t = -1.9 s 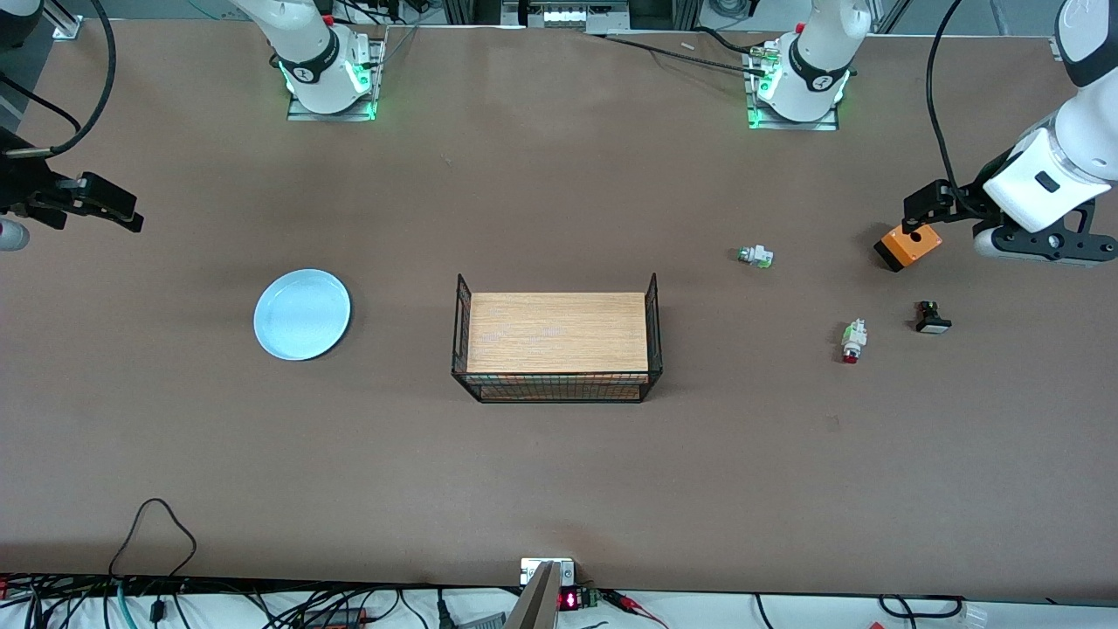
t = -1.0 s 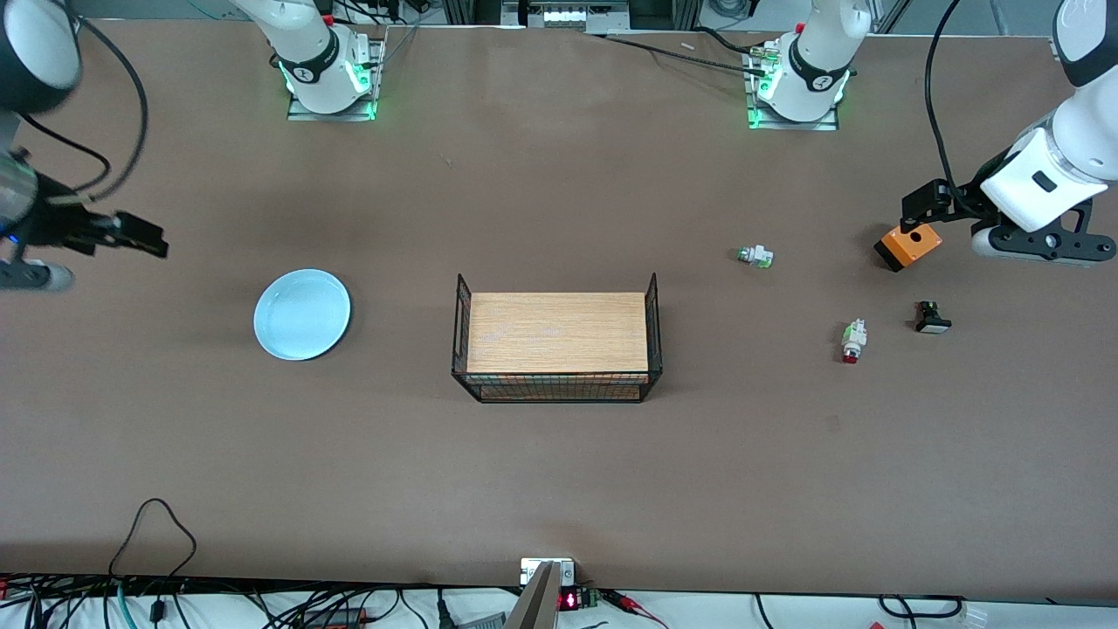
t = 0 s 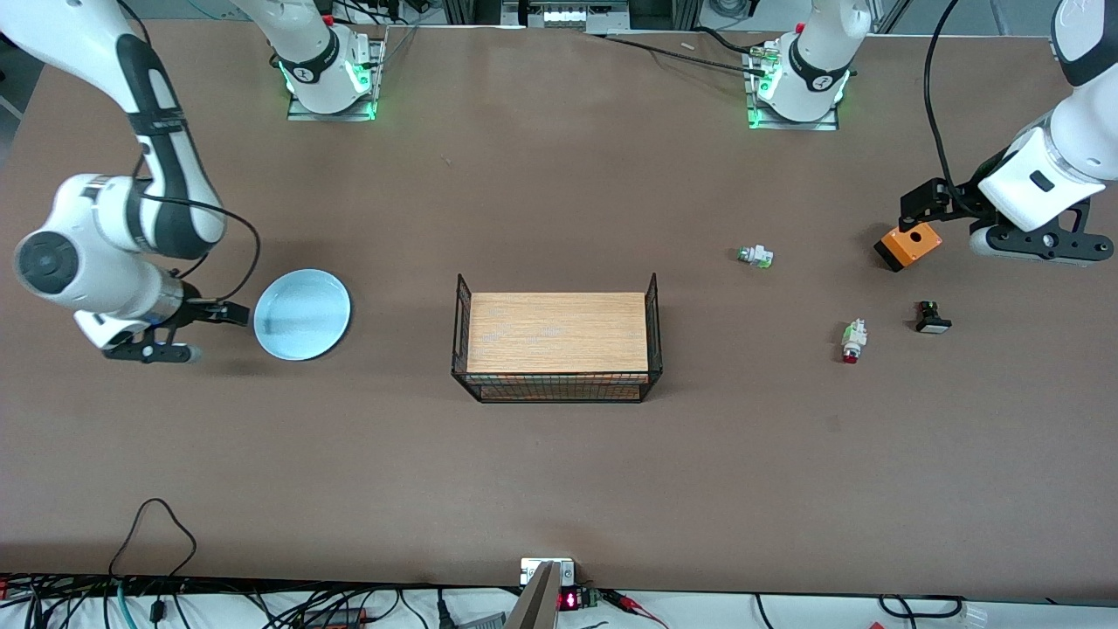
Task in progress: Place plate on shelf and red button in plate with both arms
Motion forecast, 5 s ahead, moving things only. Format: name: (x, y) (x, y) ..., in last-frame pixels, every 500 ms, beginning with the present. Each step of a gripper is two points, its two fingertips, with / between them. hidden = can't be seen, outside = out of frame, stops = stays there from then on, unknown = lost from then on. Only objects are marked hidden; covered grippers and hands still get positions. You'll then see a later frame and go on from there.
light blue plate: (302, 314) (302, 314) (300, 314) (297, 300) (285, 285) (334, 280) (417, 281) (501, 281) (542, 290) (542, 309) (542, 314)
robot's right gripper: (191, 317)/(240, 320) (231, 306)/(275, 308) (253, 306)/(264, 306) (251, 296)/(252, 296) (222, 280)/(223, 280) (257, 254)/(259, 255) (370, 221)/(371, 222) (471, 224)/(472, 225) (504, 250)/(505, 251) (505, 270)/(506, 271) (505, 276)/(506, 277)

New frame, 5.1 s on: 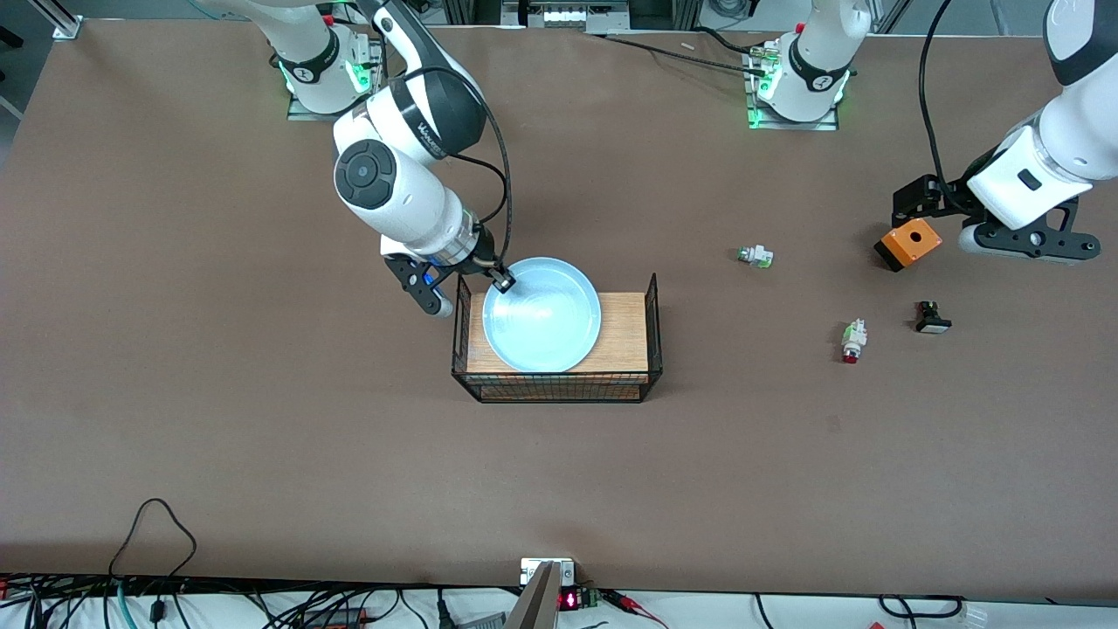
red button with white body: (852, 341) (852, 341) (852, 341) (851, 340) (845, 334) (839, 328) (789, 301) (628, 266) (552, 287) (561, 308) (561, 308)
robot's left gripper: (896, 222)/(961, 230) (896, 222)/(961, 230) (874, 276)/(932, 283) (851, 337)/(900, 348) (837, 334)/(869, 342) (847, 333)/(864, 338) (786, 285)/(806, 293) (624, 255)/(644, 263) (543, 275)/(562, 280) (544, 293)/(569, 300) (558, 275)/(612, 289)
robot's right gripper: (505, 276)/(506, 277) (494, 274)/(512, 292) (392, 260)/(442, 281) (229, 280)/(294, 288) (84, 284)/(156, 283) (78, 246)/(148, 246) (76, 229)/(145, 232) stops

